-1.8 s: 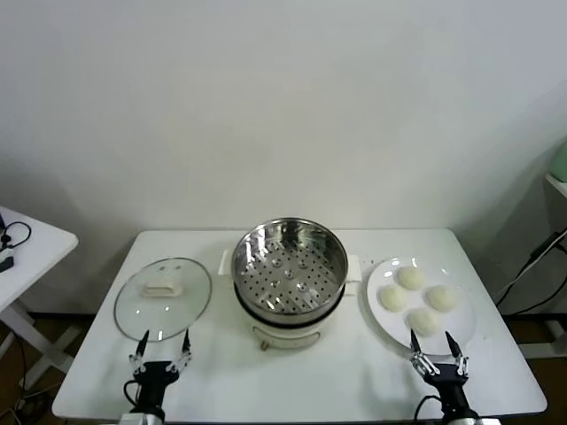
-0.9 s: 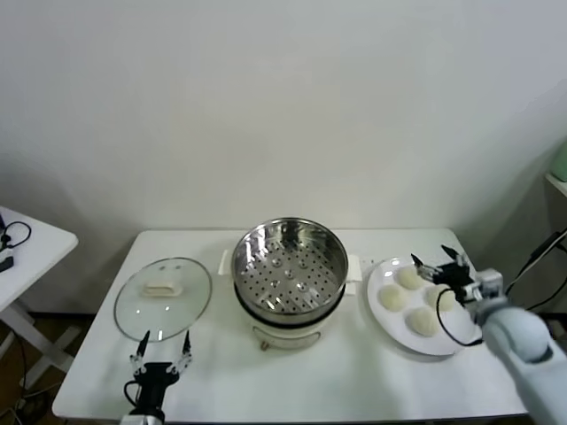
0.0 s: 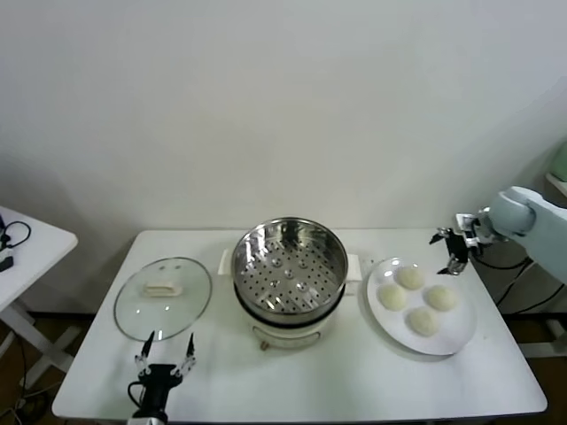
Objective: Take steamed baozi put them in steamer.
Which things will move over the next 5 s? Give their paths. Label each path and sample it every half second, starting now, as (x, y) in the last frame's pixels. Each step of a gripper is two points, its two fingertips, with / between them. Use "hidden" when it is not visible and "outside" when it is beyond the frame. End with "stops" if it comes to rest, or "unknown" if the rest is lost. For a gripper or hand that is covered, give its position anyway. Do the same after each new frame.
white steamed baozi: (410, 277) (410, 277) (410, 277) (409, 277) (409, 272) (404, 242) (352, 204) (306, 222) (289, 242) (291, 248) (292, 251)
robot's left gripper: (153, 334)/(190, 335) (150, 337)/(187, 339) (147, 342)/(184, 343) (147, 342)/(184, 345) (146, 341)/(183, 344) (140, 342)/(178, 344) (132, 344)/(171, 345) (128, 343)/(167, 344) stops
robot's right gripper: (431, 248)/(438, 278) (418, 252)/(428, 279) (408, 259)/(418, 285) (407, 264)/(416, 290) (408, 267)/(414, 285) (398, 229)/(408, 247) (335, 190)/(357, 208) (288, 222)/(313, 231) (276, 241)/(300, 248) (278, 246)/(303, 251) (278, 234)/(309, 243)

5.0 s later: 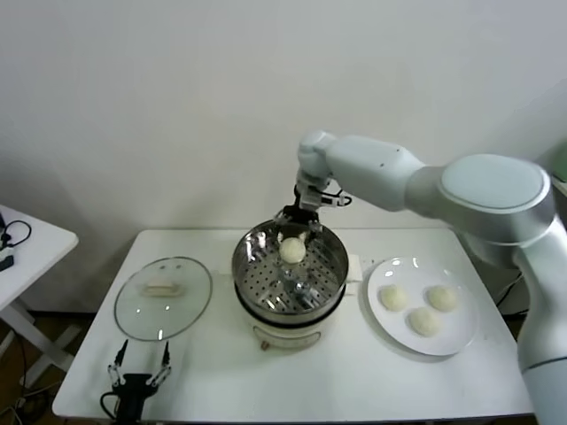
white steamed baozi: (392, 297) (392, 297) (392, 297) (392, 297) (391, 297) (394, 290) (384, 247) (317, 232) (277, 253) (267, 266) (263, 269)
robot's right gripper: (278, 234)/(309, 243) (354, 215)/(380, 238) (392, 259)/(405, 290) (395, 277)/(405, 307) (390, 285)/(398, 312) (392, 284)/(398, 305) (387, 239)/(394, 262) (308, 208)/(313, 234) (274, 248)/(279, 272) (266, 257)/(271, 281) (262, 252)/(268, 283)

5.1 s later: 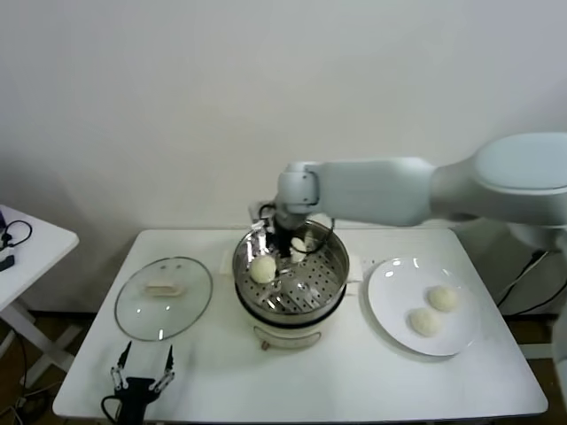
white steamed baozi: (423, 321) (423, 321) (423, 321) (423, 321) (422, 316) (420, 312) (383, 269) (339, 251) (304, 280) (286, 293) (281, 293)
robot's left gripper: (129, 344)/(168, 347) (134, 344)/(173, 347) (137, 347)/(176, 351) (139, 352)/(177, 357) stops
robot's right gripper: (270, 249)/(278, 280) (375, 243)/(391, 275) (421, 279)/(436, 312) (424, 300)/(437, 332) (419, 307)/(430, 336) (417, 307)/(426, 330) (393, 247)/(407, 269) (325, 246)/(350, 261) (292, 283)/(318, 288) (270, 295)/(295, 298) (282, 277)/(318, 283)

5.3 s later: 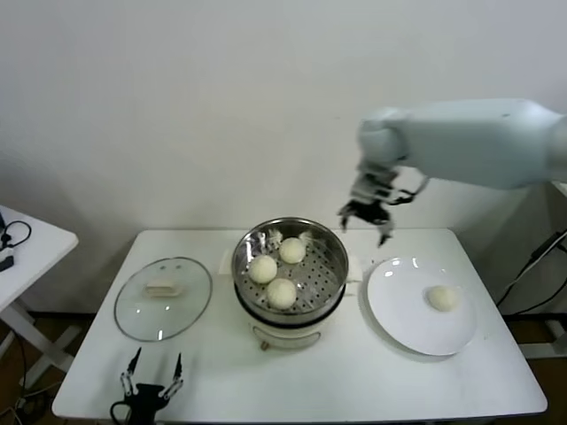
white steamed baozi: (441, 297) (441, 297) (441, 297) (443, 297) (444, 296) (409, 257) (344, 239) (320, 263) (312, 270) stops
robot's right gripper: (340, 237)/(374, 253) (418, 246)/(440, 274) (433, 271)/(450, 299) (434, 283)/(449, 311) (438, 286)/(449, 307) (410, 248)/(421, 271) (340, 228)/(350, 254) (318, 254)/(328, 278) (306, 261)/(316, 286) (315, 239)/(326, 271) (344, 198)/(336, 231)

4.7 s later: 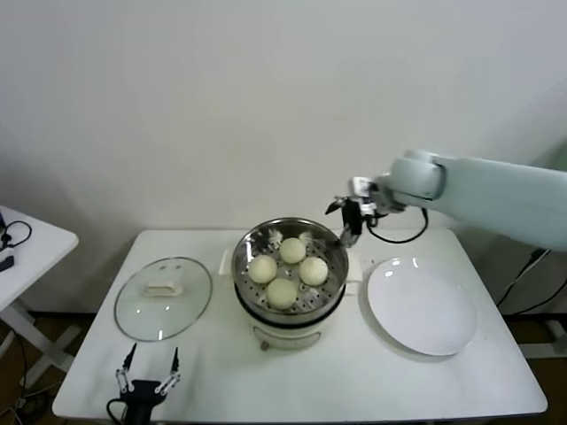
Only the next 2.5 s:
robot's right gripper: (324, 221)/(329, 254) (371, 198)/(356, 227) (450, 210)/(424, 234) (489, 196)/(456, 214) (428, 224)/(399, 236) (461, 271)/(430, 273)

